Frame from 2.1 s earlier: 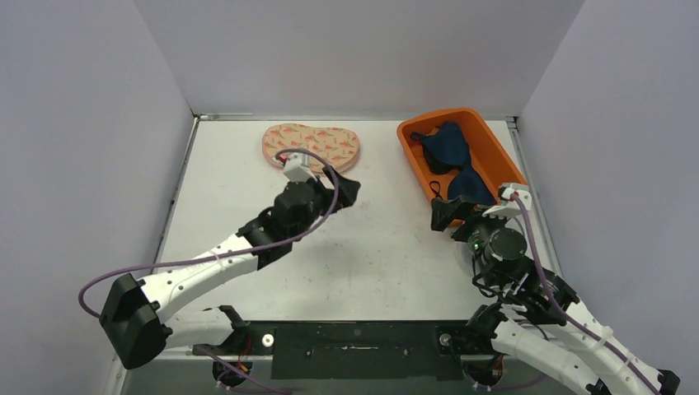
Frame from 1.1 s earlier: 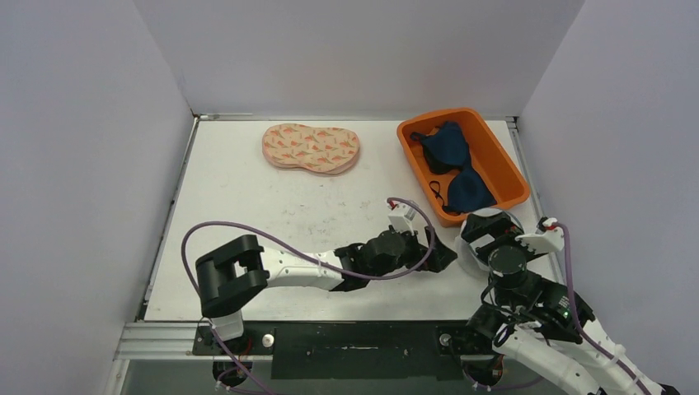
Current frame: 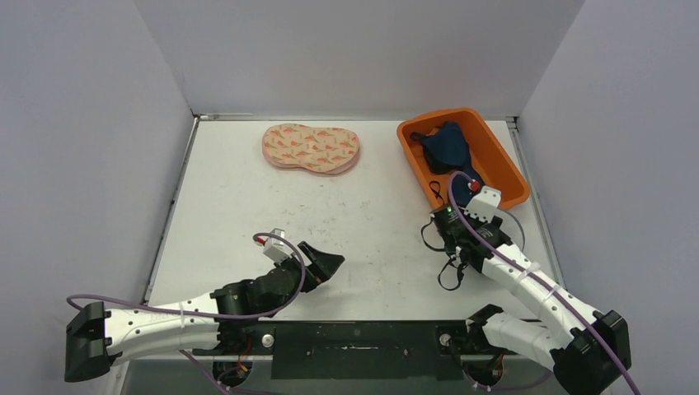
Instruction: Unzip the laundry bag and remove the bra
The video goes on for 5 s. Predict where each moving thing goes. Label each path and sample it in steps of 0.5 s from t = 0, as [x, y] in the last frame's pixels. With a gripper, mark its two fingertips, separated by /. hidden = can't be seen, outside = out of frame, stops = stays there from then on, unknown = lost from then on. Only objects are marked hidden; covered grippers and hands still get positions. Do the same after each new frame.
round white mesh laundry bag: [489, 242] [452, 232] [399, 233] [366, 238] [364, 236] [364, 238] [364, 240] [365, 242] [364, 243] [357, 246] [347, 245]
robot's left gripper: [326, 267]/[343, 257] [312, 271]/[331, 261] [286, 260]/[303, 248] [282, 263]/[302, 254] [287, 268]/[307, 260] [303, 260]/[326, 254] [328, 237]/[340, 226] [335, 235]/[347, 226] [340, 233]/[343, 231] [338, 243]/[338, 243] [325, 243]/[325, 243]
robot's right gripper: [459, 229]/[478, 237] [445, 224]/[447, 225] [399, 213]/[401, 213] [360, 239]/[363, 238] [330, 237]/[359, 229] [379, 246]/[402, 245] [377, 246]/[397, 247] [365, 256]/[384, 254] [362, 257]/[380, 255] [380, 248]/[396, 252] [362, 253]/[373, 259]

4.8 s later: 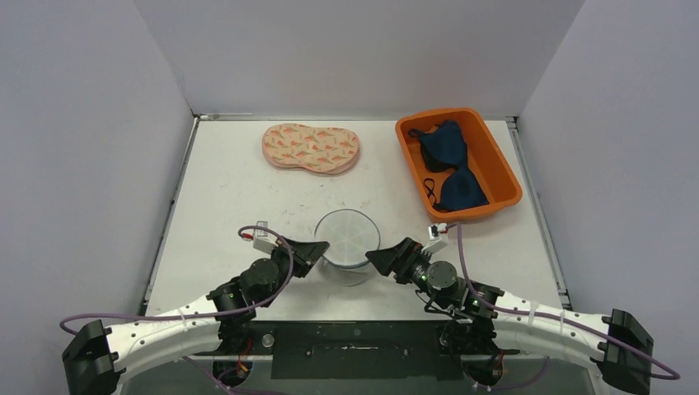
round white mesh laundry bag: [347, 245] [346, 245] [353, 242] [354, 242] [347, 240] [336, 233] [327, 216] [321, 213] [317, 217] stops
robot's left gripper: [327, 243]/[327, 243] [328, 245]/[328, 245] [310, 247]/[319, 238] [333, 263]/[341, 256] [335, 262]/[342, 256] [336, 256]/[336, 256] [320, 224]/[320, 224] stops
robot's right gripper: [368, 253]/[381, 258] [359, 256]/[362, 258] [371, 247]/[371, 247] [370, 253]/[370, 254] [370, 256]/[371, 256] [369, 251]/[380, 254] [354, 253]/[373, 243] [335, 254]/[350, 243] [325, 252]/[343, 239] [324, 248]/[339, 237] [321, 251]/[333, 243]

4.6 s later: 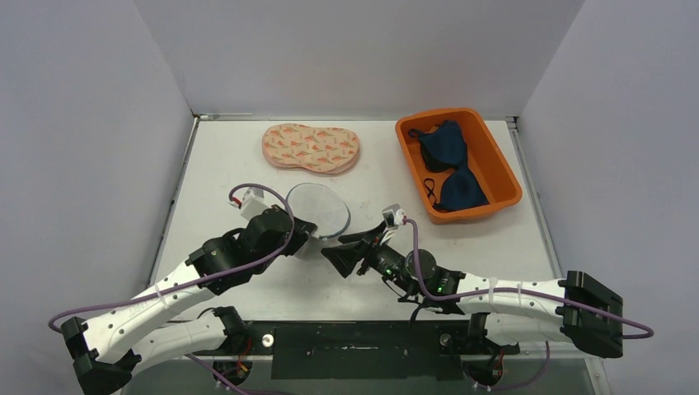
round white mesh laundry bag: [318, 218] [319, 219] [321, 219] [322, 219] [323, 220] [332, 223] [354, 230] [366, 236] [355, 234] [349, 234] [346, 234]
robot's left gripper: [314, 226]/[315, 226] [315, 226]/[315, 226] [317, 226]/[317, 226] [318, 226]/[318, 226] [318, 226]/[318, 226] [322, 230]/[322, 230] [341, 237]/[342, 237] [328, 242]/[348, 235] [322, 268]/[337, 257] [326, 258]/[333, 252] [330, 250]/[330, 250]
robot's right gripper: [324, 248]/[338, 238] [322, 251]/[333, 243] [321, 245]/[330, 240] [320, 242]/[325, 239] [323, 241]/[324, 240] [338, 240]/[338, 240] [361, 256]/[362, 256] [356, 273]/[356, 273] [333, 265]/[334, 265] [330, 267]/[330, 267] [339, 266]/[340, 266]

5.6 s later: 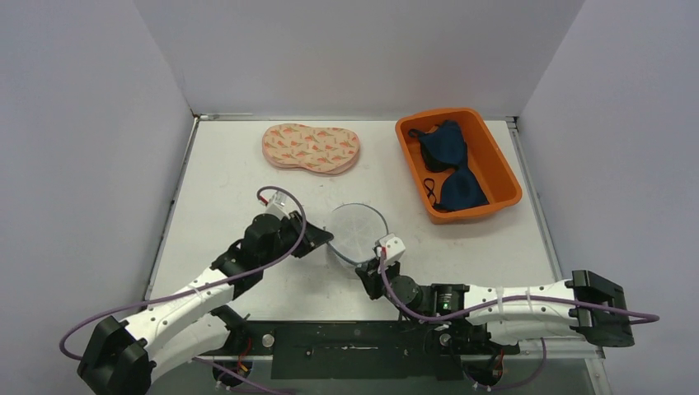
round white mesh laundry bag: [356, 237] [348, 237] [342, 235] [342, 238] [347, 238] [351, 239] [330, 240] [323, 242] [324, 243] [329, 243] [342, 244]
robot's left gripper: [330, 236]/[332, 235] [314, 238]/[335, 230] [306, 269]/[321, 255] [321, 254]/[323, 251] [326, 248]/[326, 248] [338, 223]/[346, 219] [297, 254]/[318, 246] [295, 278]/[310, 263] [307, 266]/[313, 258] [314, 257]/[314, 256] [333, 243]/[334, 242]
robot's right gripper: [357, 268]/[357, 268] [337, 273]/[338, 272] [326, 268]/[326, 268] [325, 270]/[325, 270] [346, 267]/[346, 267] [351, 273]/[351, 273] [334, 273]/[334, 273] [317, 276]/[317, 276] [313, 280]/[313, 280] [331, 273]/[332, 273] [342, 278]/[342, 278]

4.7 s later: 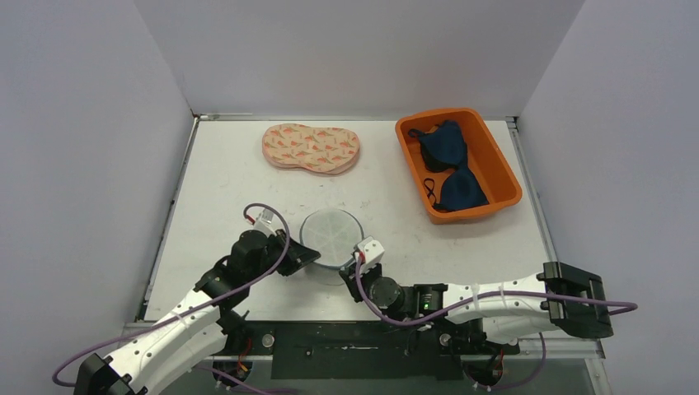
round white mesh laundry bag: [332, 243] [349, 244] [334, 239] [324, 240] [323, 242] [328, 243] [339, 244] [349, 244] [346, 242] stops
robot's left gripper: [318, 254]/[319, 254] [336, 241]/[347, 237] [303, 253]/[325, 248] [302, 273]/[318, 262] [310, 261]/[312, 259] [317, 257]/[317, 257] [343, 246]/[343, 246] [312, 246]/[332, 238] [310, 269]/[327, 256] [320, 261]/[324, 259] [323, 255]/[323, 255]
robot's right gripper: [341, 271]/[341, 271] [338, 279]/[338, 279] [321, 273]/[322, 272] [307, 277]/[308, 276] [312, 277]/[312, 277] [339, 272]/[339, 272] [354, 279]/[355, 279] [339, 280]/[339, 280] [321, 278]/[322, 277] [323, 276]/[324, 276] [346, 272]/[347, 272]

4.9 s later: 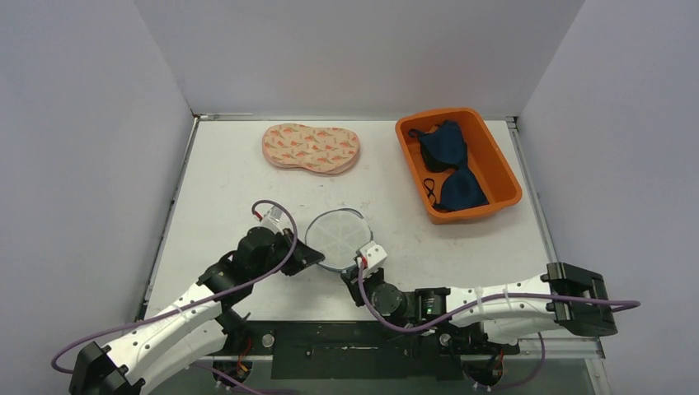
round white mesh laundry bag: [339, 240] [360, 244] [349, 245] [339, 248] [345, 248] [351, 249] [349, 247] [343, 245] stops
robot's left gripper: [323, 256]/[323, 256] [335, 242]/[339, 241] [307, 250]/[329, 243] [301, 275]/[318, 260] [321, 258]/[321, 257] [326, 253]/[326, 253] [338, 236]/[352, 230] [301, 261]/[322, 254] [313, 274]/[331, 261] [324, 262]/[325, 261] [328, 253]/[328, 253]
robot's right gripper: [342, 274]/[343, 273] [358, 277]/[358, 277] [339, 279]/[339, 279] [318, 279]/[318, 279] [321, 279]/[321, 279] [355, 273]/[355, 273] [355, 278]/[356, 278] [331, 275]/[331, 274] [321, 280]/[321, 280] [324, 277]/[324, 277] [345, 269]/[345, 269]

